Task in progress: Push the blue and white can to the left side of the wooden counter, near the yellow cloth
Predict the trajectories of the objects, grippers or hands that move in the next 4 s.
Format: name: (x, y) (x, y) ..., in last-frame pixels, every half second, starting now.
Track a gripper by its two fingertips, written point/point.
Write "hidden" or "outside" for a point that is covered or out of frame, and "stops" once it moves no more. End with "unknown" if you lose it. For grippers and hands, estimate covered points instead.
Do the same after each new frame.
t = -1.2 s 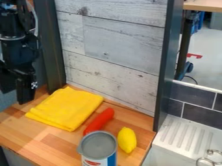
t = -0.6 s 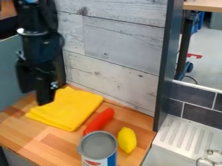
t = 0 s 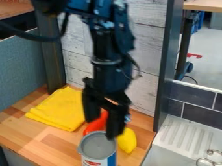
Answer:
blue and white can: (99, 159) (99, 159) (99, 159) (99, 159) (88, 155) (59, 144) (35, 136) (25, 130) (24, 126)
black robot gripper: (92, 121)/(113, 138) (114, 140)/(139, 163) (118, 155)/(145, 165) (119, 163)/(147, 165) (107, 163)/(134, 165) (73, 148)/(99, 156) (48, 134)/(70, 145) (36, 129)/(56, 139) (34, 118)/(51, 129)

